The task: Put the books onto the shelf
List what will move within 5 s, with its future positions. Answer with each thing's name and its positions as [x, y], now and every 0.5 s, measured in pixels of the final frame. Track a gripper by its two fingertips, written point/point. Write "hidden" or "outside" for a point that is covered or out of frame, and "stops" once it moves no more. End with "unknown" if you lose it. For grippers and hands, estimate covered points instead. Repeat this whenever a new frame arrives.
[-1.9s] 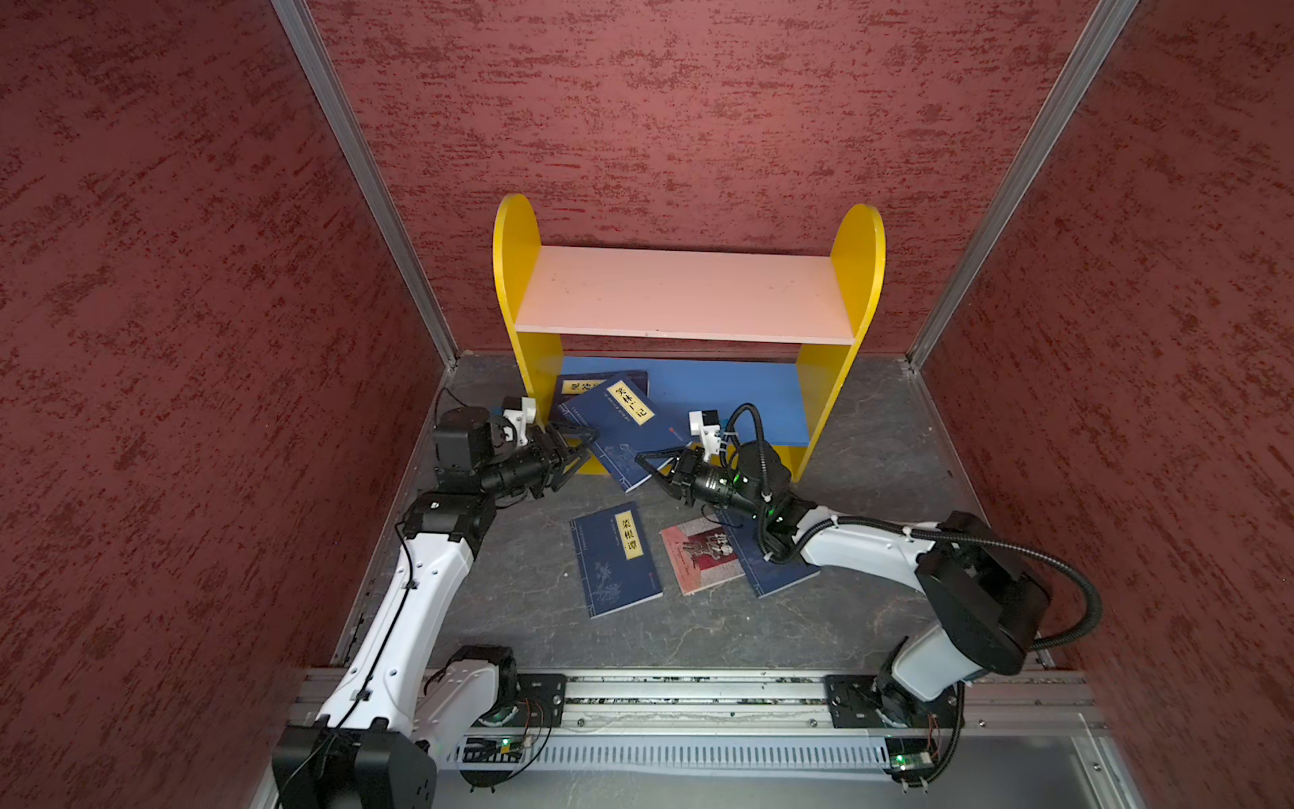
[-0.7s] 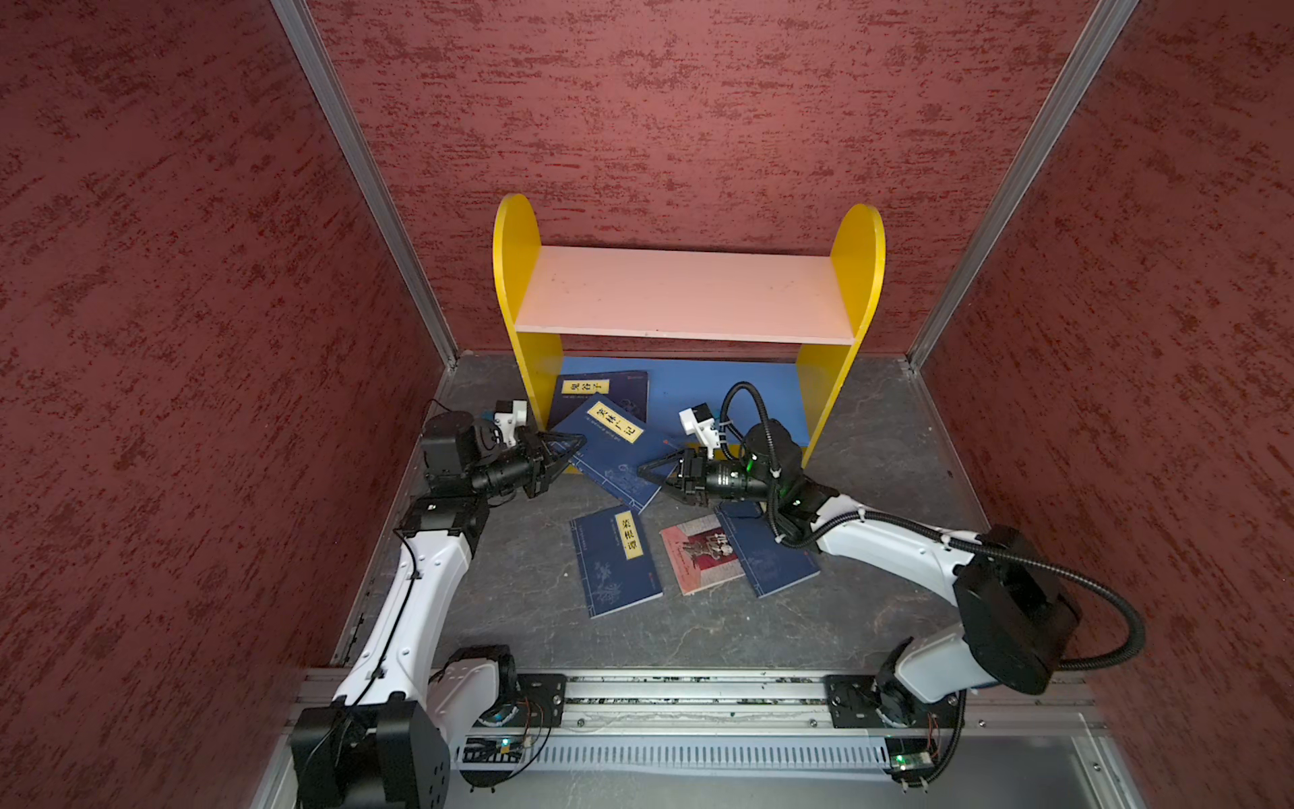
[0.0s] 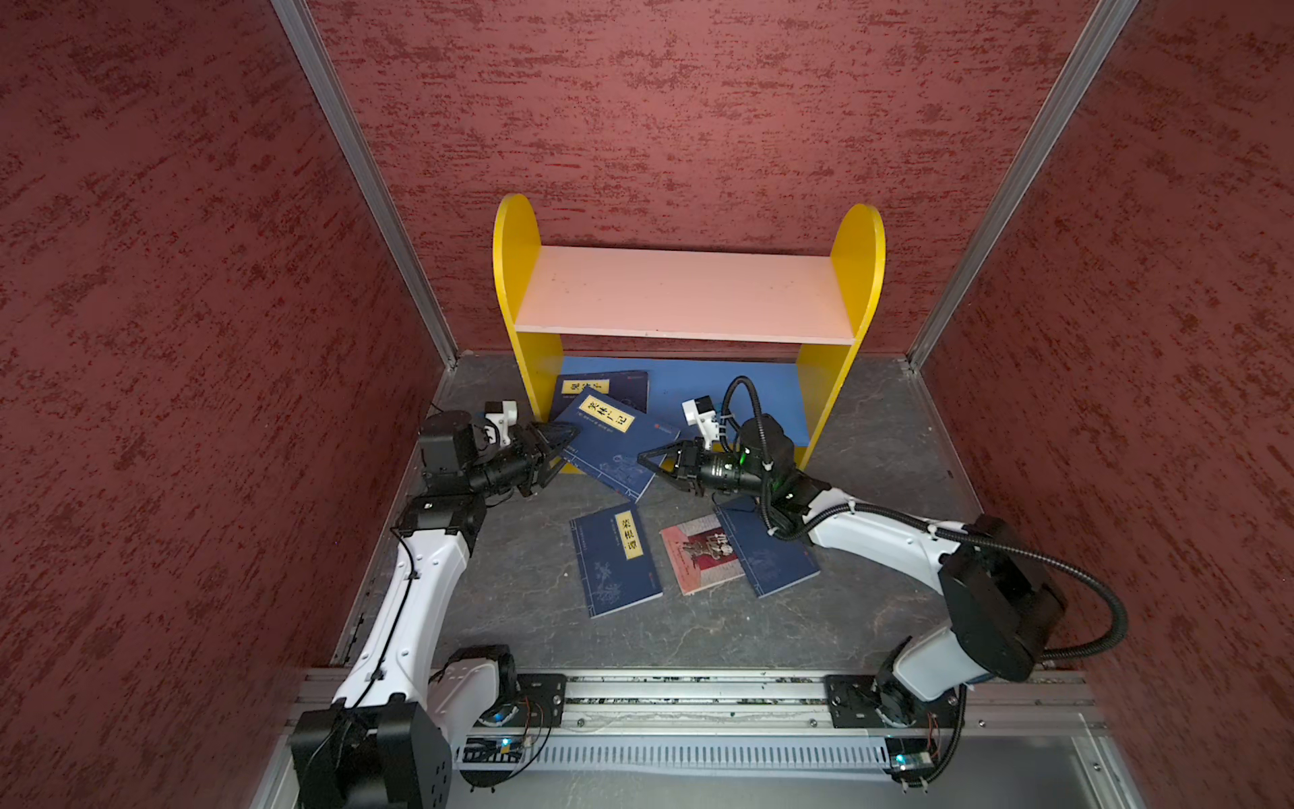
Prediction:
dark blue book with yellow label: [613, 443] [621, 428] [629, 419] [625, 415] [621, 411] [617, 407] stops
robot's left gripper: [573, 447]/[577, 430] [530, 457]/[544, 431] stops
robot's right gripper: [641, 455]/[642, 457] [658, 433]/[659, 434] [661, 424]/[662, 426] [657, 413]/[658, 414] [653, 411]/[654, 412] [651, 405]/[660, 413] [659, 399]/[672, 408] [663, 401]/[674, 410] [666, 404]/[672, 409] [665, 400]/[667, 401] [659, 392]/[661, 393]

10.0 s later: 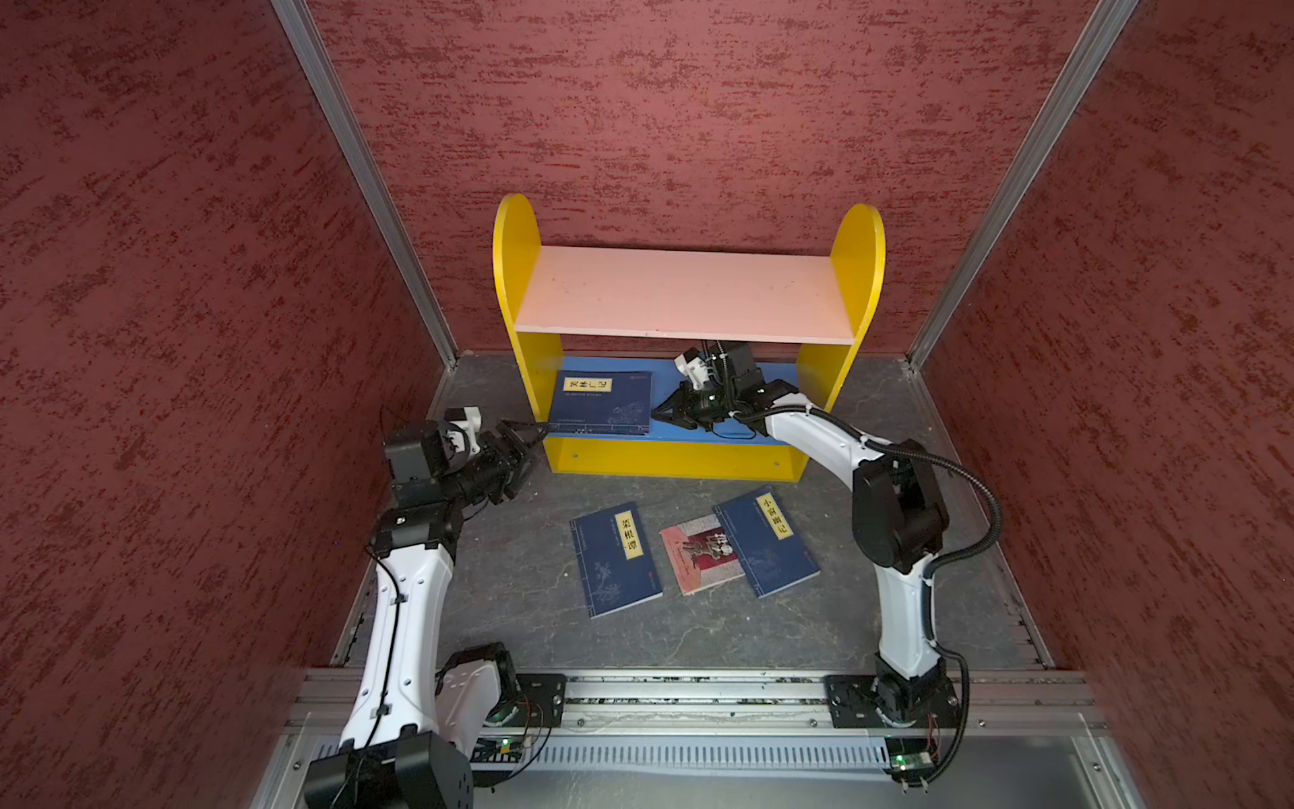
dark blue book with yellow label: [766, 540] [766, 540] [766, 540] [766, 540] [766, 540] [766, 540] [766, 540] [766, 540] [757, 540] [740, 536] [738, 536]
robot's left gripper: [537, 456]/[548, 427] [537, 456]/[548, 427] [537, 456]/[548, 427] [538, 459]/[549, 428] [540, 466]/[555, 437] [580, 481]/[599, 465] [596, 494]/[624, 491] [580, 494]/[613, 490] [569, 495]/[602, 487] [577, 501]/[610, 493] [582, 503]/[618, 500]
robot's right gripper: [654, 413]/[654, 413] [651, 416]/[652, 416] [650, 416]/[652, 417] [665, 416]/[673, 420] [699, 467]/[711, 470] [735, 514]/[754, 522] [776, 511]/[797, 527] [778, 522]/[800, 535] [769, 522]/[790, 533] [751, 528]/[771, 535] [758, 521]/[778, 530]

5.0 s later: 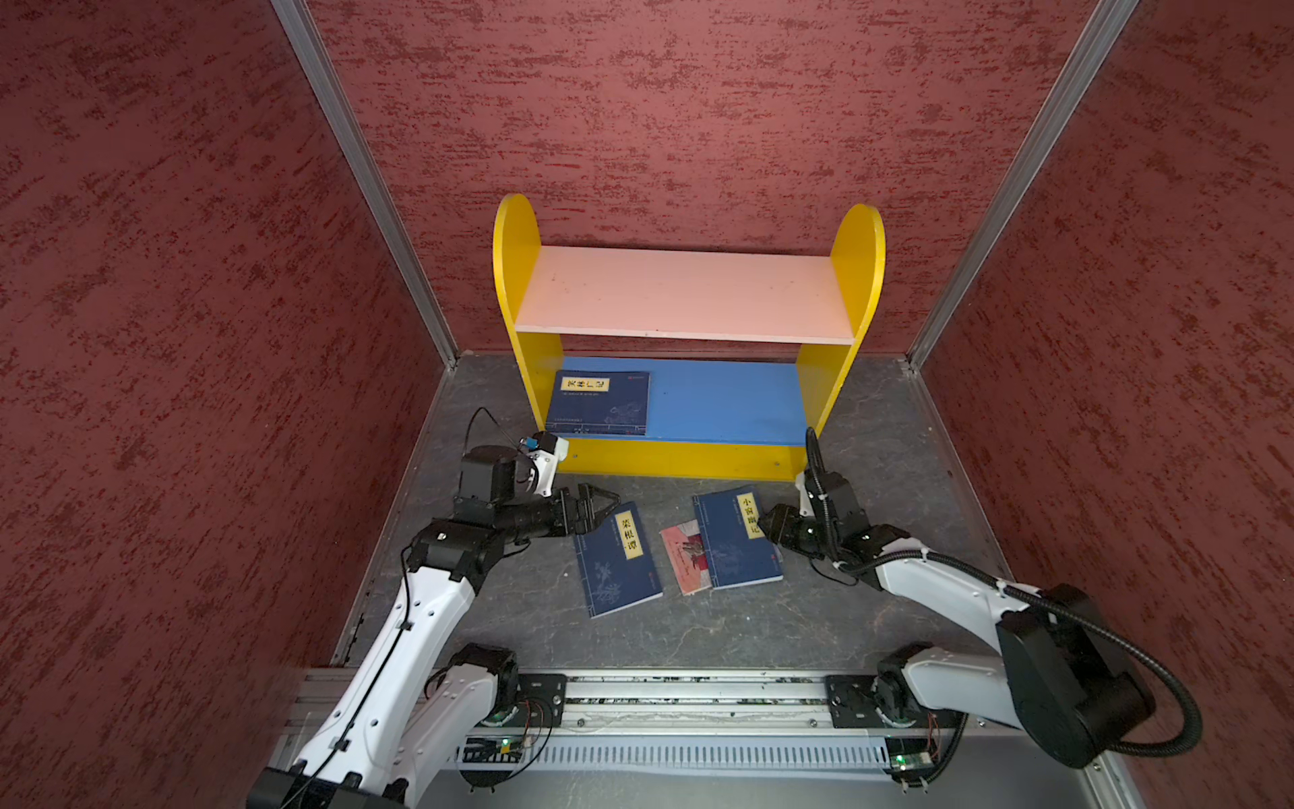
dark blue book with yellow label: [738, 536] [738, 536] [733, 538] [724, 540] [722, 540] [722, 540] [718, 541] [711, 542] stops
robot's left gripper: [583, 504]/[618, 500] [581, 504]/[617, 503] [582, 509]/[618, 508] [602, 521]/[637, 520] [635, 539]/[669, 541] [663, 551]/[696, 556] [671, 559]/[705, 561] [676, 562]/[709, 562] [677, 559]/[710, 553] [677, 548]/[707, 537] [685, 544]/[710, 531]
robot's right gripper: [759, 522]/[779, 531] [750, 512]/[769, 519] [743, 518]/[760, 524] [732, 520]/[751, 524] [733, 524]/[752, 528] [734, 525]/[752, 530] [728, 527]/[745, 531] [723, 531]/[740, 535] stops

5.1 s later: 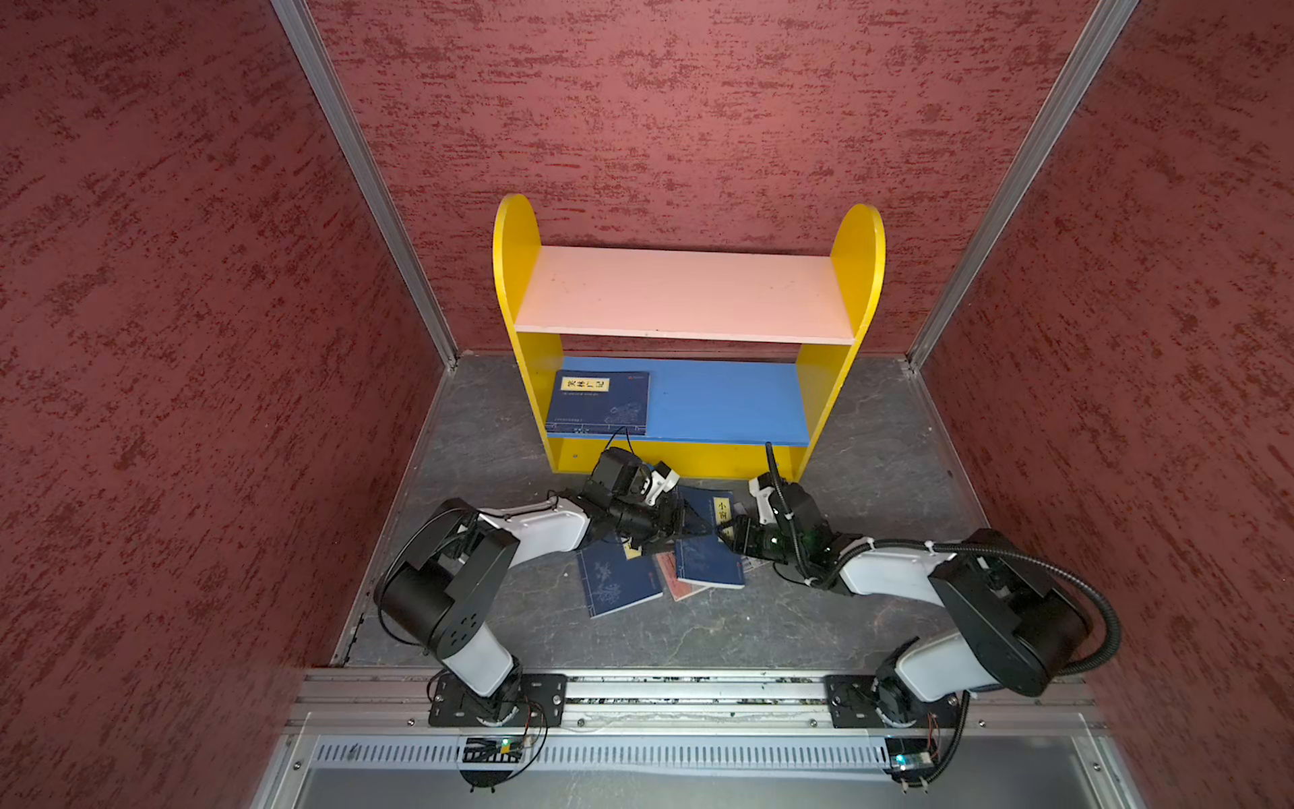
dark blue book with yellow label: [708, 536] [706, 538] [707, 538] [700, 536] [702, 542] [692, 492] [662, 440] [640, 411] stops
robot's left gripper: [685, 544]/[711, 531] [685, 546]/[703, 537] [687, 546]/[689, 545] [680, 542]/[683, 541] [683, 546]/[685, 545] [673, 506]/[676, 505] [643, 452]/[645, 450] [623, 426]/[624, 423] stops
robot's right gripper: [716, 533]/[732, 537] [715, 535]/[730, 539] [714, 535]/[729, 540] [724, 543]/[741, 550] [742, 530]/[760, 539] [752, 508]/[766, 520] [712, 471]/[718, 482] [688, 467]/[691, 479] [665, 459]/[668, 472] [663, 443]/[663, 456] [656, 433]/[658, 445]

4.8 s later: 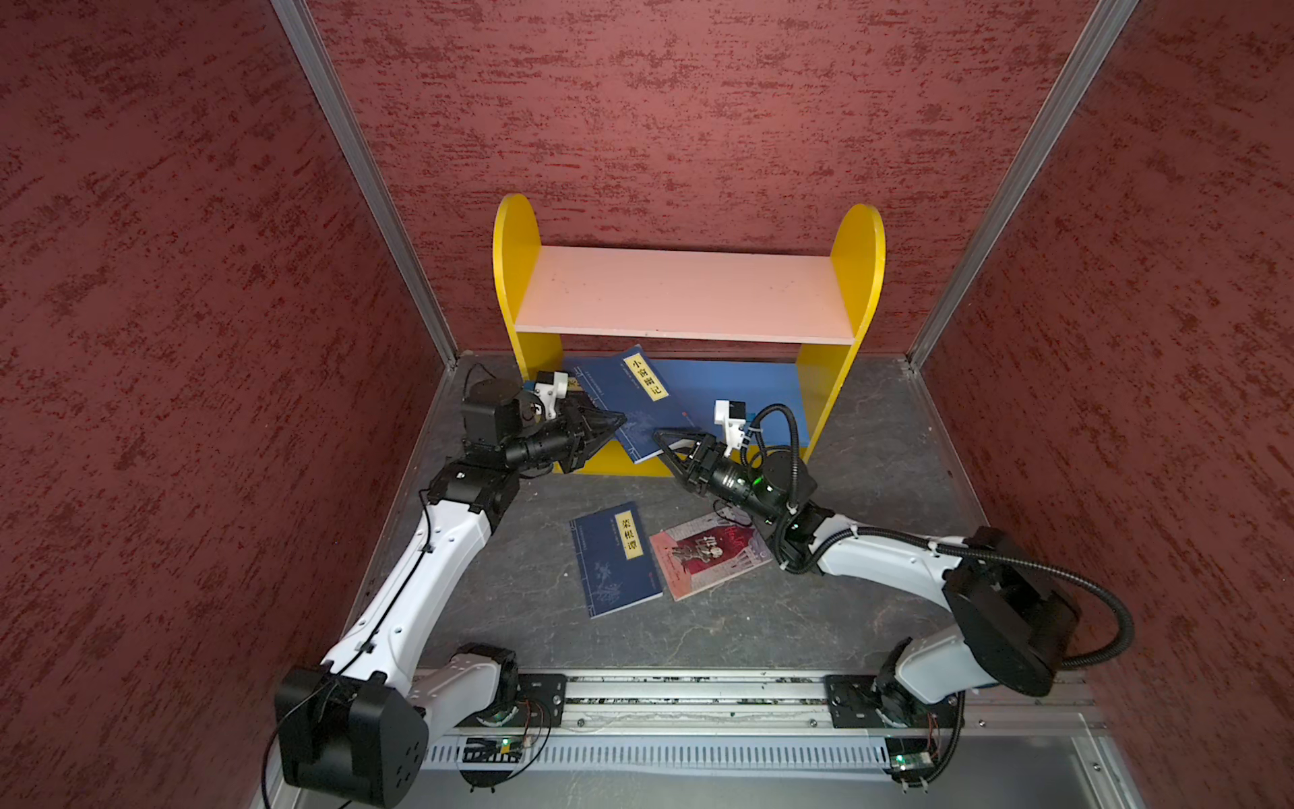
dark blue book with yellow label: [637, 404] [633, 417] [636, 425] [631, 432] [624, 437] [620, 435] [615, 434] [619, 427] [622, 417] [620, 411] [621, 407]
robot's left gripper: [622, 421]/[624, 418] [620, 437]/[621, 434] [609, 451]/[618, 431] [602, 448]/[609, 432] [601, 437]/[602, 434] [597, 433]/[598, 430] [593, 432]/[594, 429] [571, 461]/[581, 437] [553, 470]/[562, 441] stops
robot's right gripper: [655, 433]/[657, 446] [661, 430]/[661, 433] [665, 433]/[665, 434] [659, 437]/[659, 439] [657, 439]/[657, 443] [660, 430]/[659, 442] [653, 427]/[653, 432] [655, 424]/[656, 425] [652, 408]/[652, 409] [657, 404]/[657, 405] [655, 394]/[656, 395]

